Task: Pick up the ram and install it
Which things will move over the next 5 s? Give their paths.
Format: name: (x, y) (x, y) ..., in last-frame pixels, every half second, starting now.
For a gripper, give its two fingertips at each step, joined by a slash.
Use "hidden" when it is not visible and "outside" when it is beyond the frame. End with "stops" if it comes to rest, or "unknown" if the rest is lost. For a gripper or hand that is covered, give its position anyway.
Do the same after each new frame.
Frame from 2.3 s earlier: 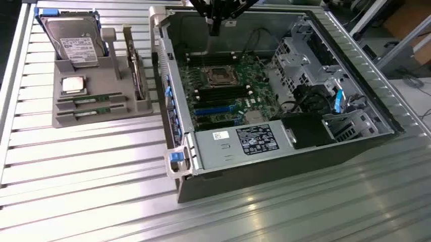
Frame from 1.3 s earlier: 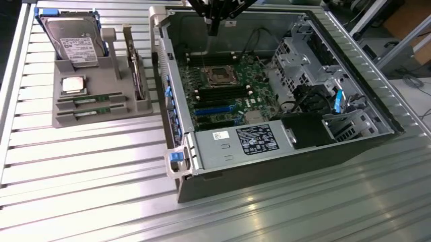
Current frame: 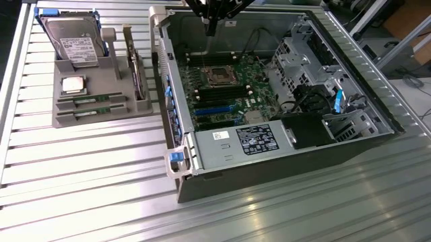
black robot gripper: (208, 36)/(213, 36) (207, 36)/(212, 36) (207, 36)/(211, 36) (206, 36)/(211, 36) (205, 36)/(209, 36) (203, 36)/(208, 36) (201, 36)/(206, 36) (200, 36)/(204, 36) (198, 36)/(203, 36) stops

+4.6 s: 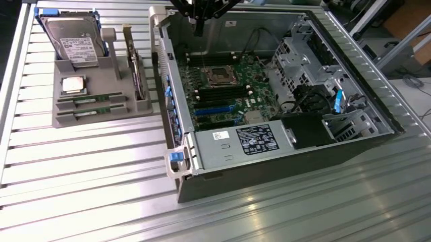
black robot gripper: (196, 36)/(201, 36) (195, 36)/(199, 36) (193, 36)/(198, 36) (192, 36)/(197, 36) (191, 36)/(196, 36) (189, 36)/(193, 36) (187, 36)/(191, 36) (185, 36)/(190, 36) (183, 36)/(188, 36) stops

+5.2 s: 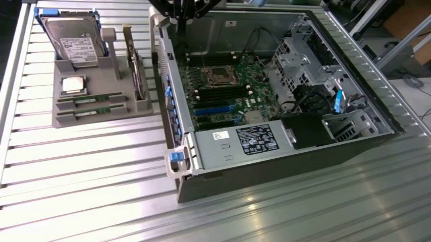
black robot gripper: (179, 36)/(184, 36) (177, 36)/(182, 36) (175, 36)/(180, 36) (173, 36)/(178, 36) (171, 36)/(176, 36) (169, 36)/(174, 36) (167, 36)/(172, 36) (165, 36)/(169, 36) (163, 36)/(167, 36) stops

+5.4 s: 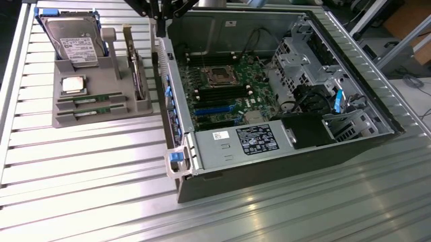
black robot gripper: (158, 37)/(163, 37) (157, 37)/(161, 37) (155, 37)/(160, 37) (154, 37)/(158, 37) (152, 37)/(157, 37) (150, 37)/(155, 37) (148, 37)/(153, 37) (147, 37)/(152, 37) (146, 37)/(150, 37) (144, 37)/(149, 37) (142, 37)/(146, 37)

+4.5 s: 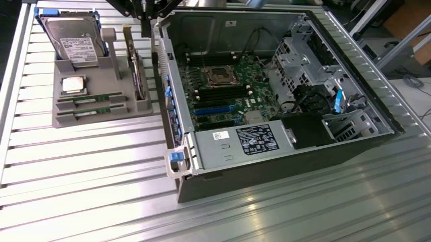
black robot gripper: (144, 37)/(149, 37) (142, 37)/(146, 37) (139, 37)/(144, 37) (137, 37)/(142, 37) (134, 37)/(139, 37) (133, 37)/(137, 37) (131, 37)/(135, 37) (129, 37)/(134, 37) (127, 38)/(132, 37) (125, 38)/(130, 38) (123, 38)/(128, 38)

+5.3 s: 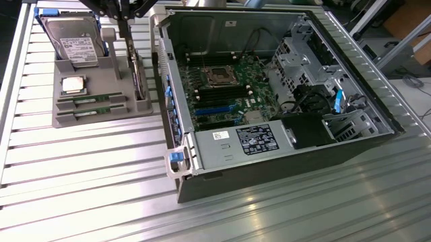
black robot gripper: (122, 38)/(127, 38) (120, 38)/(125, 38) (118, 38)/(123, 38) (115, 38)/(120, 38) (112, 38)/(118, 38) (109, 38)/(115, 38) (107, 38)/(112, 38) (104, 38)/(109, 38) (101, 38)/(106, 38) (98, 38)/(103, 38) (94, 38)/(100, 38)

